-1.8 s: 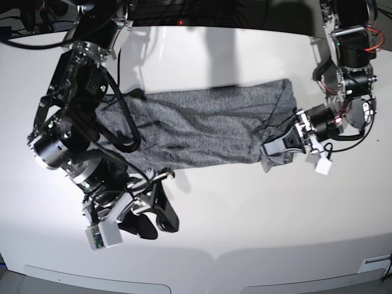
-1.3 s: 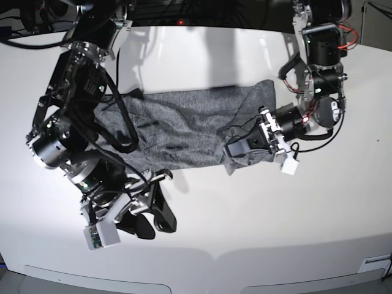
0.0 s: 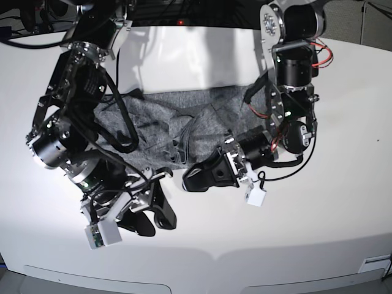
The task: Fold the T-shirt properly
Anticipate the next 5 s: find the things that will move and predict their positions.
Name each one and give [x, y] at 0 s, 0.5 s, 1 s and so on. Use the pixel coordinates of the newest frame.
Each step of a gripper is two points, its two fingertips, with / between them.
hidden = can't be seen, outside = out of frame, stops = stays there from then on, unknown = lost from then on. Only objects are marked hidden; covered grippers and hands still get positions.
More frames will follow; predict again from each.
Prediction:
grey T-shirt: [173, 130] [173, 130] [173, 130] [173, 130] [169, 129] [218, 134] stops
robot's left gripper: [189, 178]/[188, 181] [197, 164]/[194, 166] [219, 156]/[211, 151] [243, 148]/[237, 141] [252, 129]/[246, 121] [312, 146]/[305, 139] [310, 149]/[303, 142] [291, 139]/[284, 131] [266, 122]/[255, 110] [277, 121]/[265, 109] [280, 121]/[278, 120]
robot's right gripper: [173, 231]/[154, 240] [173, 230]/[154, 239] [160, 236]/[141, 244] [121, 238]/[101, 243] [119, 235]/[100, 241] [122, 235]/[102, 241] [106, 186]/[90, 197] [80, 143]/[64, 149] stops

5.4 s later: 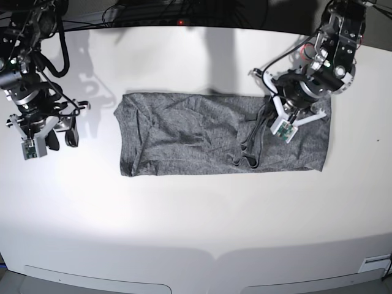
grey T-shirt: [221, 134] [221, 134] [221, 134] [221, 134] [221, 134] [221, 134] [221, 134] [223, 134] [242, 136] [264, 139] [276, 139]
robot's left gripper: [268, 114]/[268, 114] [238, 127]/[237, 127] [245, 124]/[238, 120] [268, 141]/[255, 132] [268, 156]/[255, 148] [271, 159]/[251, 146] [271, 159]/[251, 146] [274, 153]/[254, 141] [293, 154]/[274, 141] [357, 148]/[339, 140] [352, 122]/[335, 115]
robot's right gripper: [80, 149]/[63, 155] [80, 158]/[63, 163] [80, 158]/[63, 163] [79, 153]/[63, 158] [87, 156]/[72, 161] [97, 154]/[71, 160] [109, 147]/[90, 144] [149, 139]/[133, 139] [163, 157]/[162, 157] [232, 181]/[231, 182] [282, 176]/[280, 177]

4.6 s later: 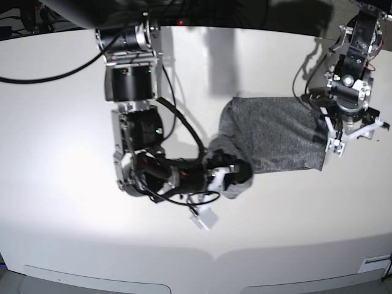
grey T-shirt: [269, 139] [278, 138] [279, 136] [287, 138] stops
robot's left gripper: [356, 138]/[338, 130] [351, 122]/[335, 115] [339, 119]/[322, 111] [381, 114]/[366, 105] [383, 119]/[367, 110] [373, 147]/[356, 140] [296, 161]/[277, 149] [276, 145]/[257, 133] [287, 149]/[268, 138] [276, 138]/[275, 137] [298, 139]/[298, 139]
robot's right gripper: [251, 183]/[249, 184] [288, 176]/[286, 178] [304, 154]/[303, 155] [323, 158]/[318, 165] [339, 157]/[328, 169] [248, 229]/[231, 240] [151, 161]/[138, 169] [130, 175]/[118, 179] stops

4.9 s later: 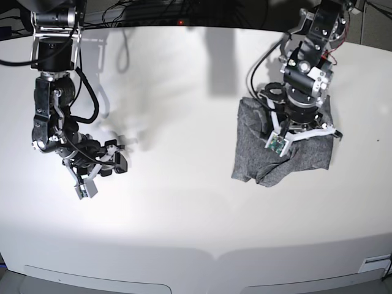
grey T-shirt: [284, 138] [288, 137] [289, 137] [290, 137] [291, 137] [292, 134] [291, 141] [280, 136] [274, 128] [266, 123] [263, 120]
robot's left gripper: [293, 140]/[292, 140] [343, 134]/[342, 133] [334, 121]/[334, 121] [351, 132]/[338, 125] [319, 135]/[304, 130] [306, 110]/[292, 105] [319, 120]/[308, 114] [324, 122]/[312, 117] [289, 110]/[277, 103] [311, 109]/[300, 102] [320, 142]/[309, 134]
robot's right gripper: [131, 175]/[119, 179] [131, 175]/[118, 179] [131, 175]/[119, 180] [154, 177]/[142, 181] [265, 201]/[252, 212] [275, 164]/[264, 175] [267, 135]/[257, 145] [247, 95]/[238, 107] [257, 117]/[247, 131] [243, 126]/[232, 140] [183, 157]/[169, 166]

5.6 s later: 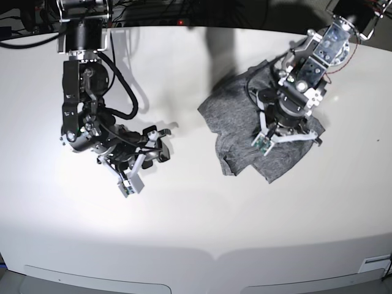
grey T-shirt: [262, 119] [264, 120] [260, 120] [232, 115] [205, 110] [200, 110] stops
robot's left gripper: [275, 137]/[272, 135] [300, 142]/[300, 142] [305, 150]/[305, 150] [269, 138]/[268, 138] [226, 120]/[226, 120] [201, 106]/[201, 106] [212, 149]/[212, 149] [259, 187]/[258, 187] [344, 159]/[344, 159] [363, 80]/[363, 80] [341, 7]/[341, 7]
robot's right gripper: [171, 163]/[157, 170] [171, 164]/[157, 171] [167, 177]/[153, 184] [158, 174]/[143, 180] [158, 180]/[143, 186] [157, 181]/[143, 187] [158, 191]/[144, 198] [140, 195]/[126, 199] [96, 143]/[83, 147] [56, 72]/[42, 78] outside

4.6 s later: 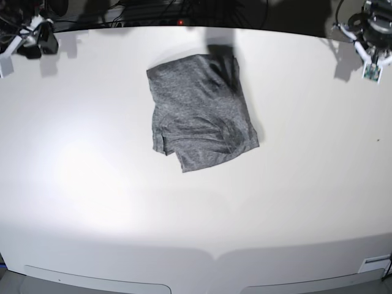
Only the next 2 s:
robot's left gripper: [366, 65]/[366, 65] [336, 3]/[336, 3] outside outside unknown
robot's right gripper: [55, 53]/[41, 60] outside outside outside unknown

